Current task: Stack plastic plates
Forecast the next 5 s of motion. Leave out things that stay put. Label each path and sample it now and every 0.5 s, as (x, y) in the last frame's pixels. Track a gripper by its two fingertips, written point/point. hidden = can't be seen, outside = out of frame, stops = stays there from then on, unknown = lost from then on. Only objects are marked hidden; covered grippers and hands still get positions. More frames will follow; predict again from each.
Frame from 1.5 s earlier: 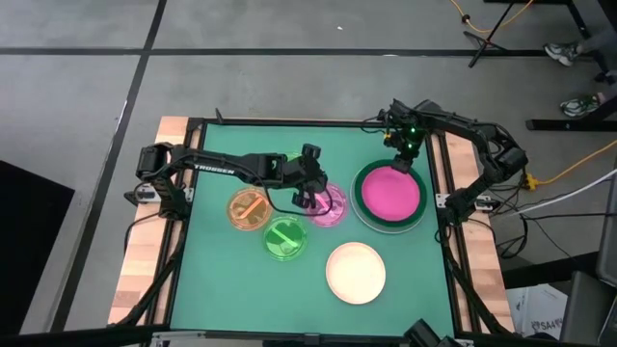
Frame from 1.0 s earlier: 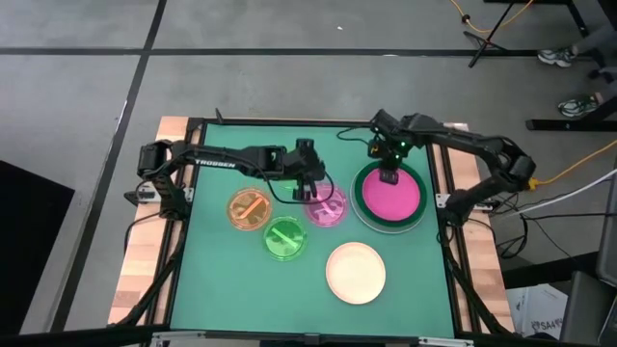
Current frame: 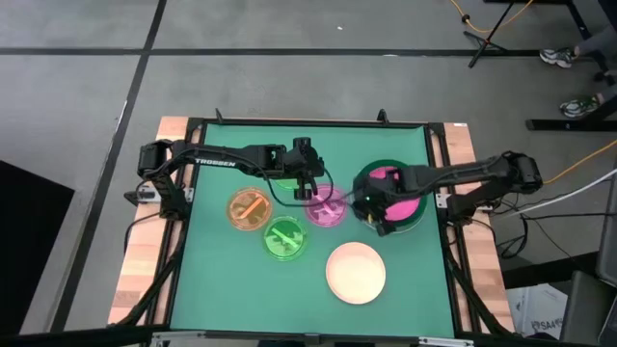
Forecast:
pale peach plate: (356, 273) (356, 273) (356, 273) (356, 273) (356, 273) (356, 273) (356, 273) (356, 273) (362, 275) (372, 274) (387, 250)
robot's right gripper: (360, 216)/(358, 212) (358, 227)/(356, 223) (358, 229)/(356, 225) (358, 237)/(356, 233) (359, 246)/(358, 241) (360, 246)/(358, 242) (359, 247)/(358, 242) (358, 247)/(357, 243) (358, 246)/(357, 245) (363, 243)/(363, 243) (375, 224)/(375, 224)

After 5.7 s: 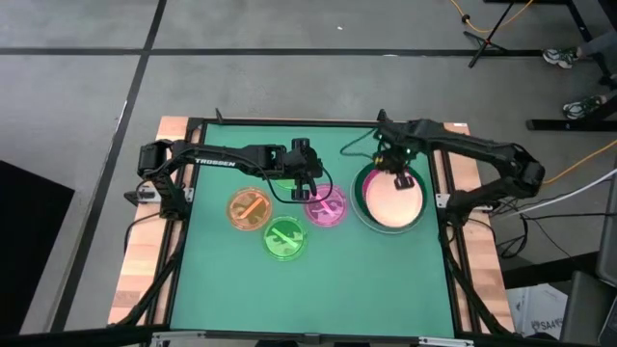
robot's left gripper: (316, 167)/(316, 172) (316, 167)/(316, 172) (316, 167)/(316, 172) (316, 167)/(316, 172) (300, 165)/(300, 170) (274, 179)/(274, 184) (256, 189)/(255, 194) (256, 183)/(256, 188) (260, 187)/(260, 191) stops
robot's right gripper: (386, 172)/(386, 172) (388, 164)/(388, 164) (388, 166)/(388, 165) (388, 167)/(388, 163) (380, 164)/(379, 160) (364, 177)/(363, 173) stops

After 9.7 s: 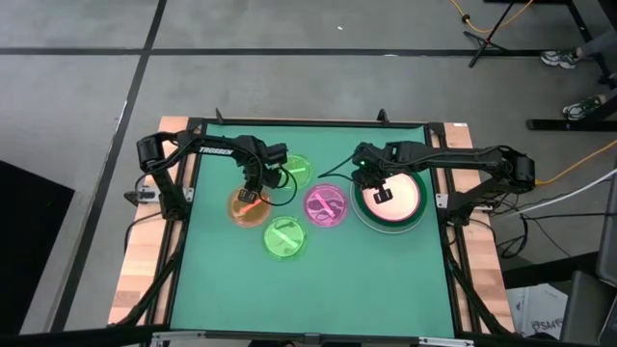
translucent orange plate: (250, 206) (250, 206) (250, 206) (251, 205) (251, 206) (251, 208) (251, 208) (254, 205) (261, 199) (278, 186) (291, 181)
robot's left gripper: (261, 189)/(259, 191) (263, 188)/(262, 191) (265, 183)/(263, 186) (261, 185)/(259, 187) (261, 185)/(259, 187) (261, 188)/(261, 188) (261, 188)/(261, 188) (261, 186)/(261, 186) (269, 177)/(269, 177) (281, 164)/(281, 164) (292, 160)/(292, 160)
robot's right gripper: (362, 180)/(361, 176) (362, 180)/(361, 176) (362, 180)/(361, 176) (362, 180)/(361, 176) (362, 180)/(361, 176) (362, 180)/(361, 176) (362, 180)/(361, 176) (355, 176)/(354, 172) (351, 174)/(350, 170) (346, 171)/(346, 167) (331, 160)/(331, 155)

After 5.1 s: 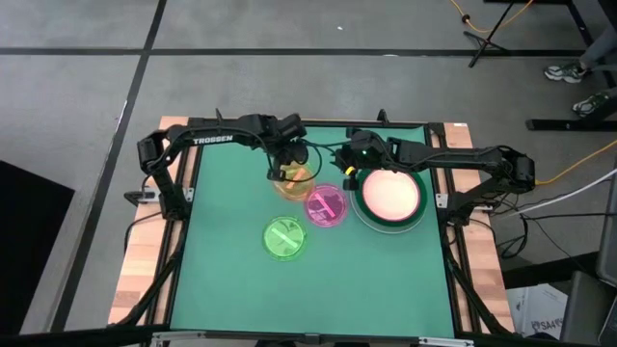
translucent orange plate: (293, 180) (298, 179) (298, 175) (301, 174) (306, 173) (309, 173) (309, 173) (311, 173) (313, 173) (332, 171) (376, 181)
robot's right gripper: (331, 160)/(331, 155) (324, 162)/(326, 151) (316, 166)/(319, 155) (315, 163)/(319, 153) (315, 163)/(319, 153) (316, 160)/(318, 155) (317, 158)/(317, 157) (317, 157)/(317, 157) (319, 159)/(319, 159) (335, 155)/(335, 155) (375, 160)/(375, 160)

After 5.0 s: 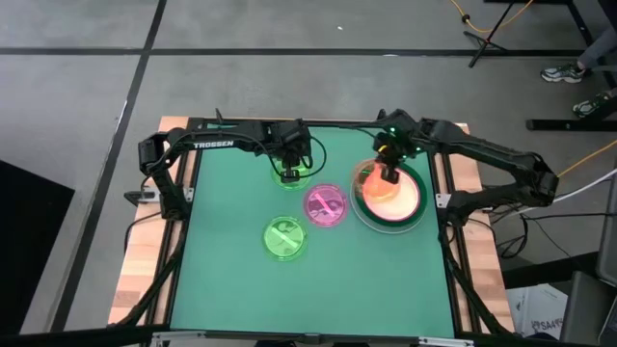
translucent orange plate: (376, 181) (391, 190) stops
robot's left gripper: (299, 155)/(300, 160) (300, 155)/(300, 160) (300, 155)/(300, 160) (300, 155)/(300, 160) (300, 155)/(300, 160) (299, 155)/(300, 159) (295, 148)/(297, 152) (283, 137)/(285, 141) (270, 149)/(273, 152) (273, 159)/(275, 161) (273, 165)/(276, 167)
robot's right gripper: (375, 160)/(375, 160) (390, 167)/(390, 167) (390, 175)/(390, 174) (390, 175)/(390, 175) (389, 174)/(390, 170) (388, 168)/(388, 165) (381, 176)/(381, 172) (375, 185)/(374, 181) (367, 189)/(366, 185) (362, 188)/(361, 185) (362, 188)/(360, 185)

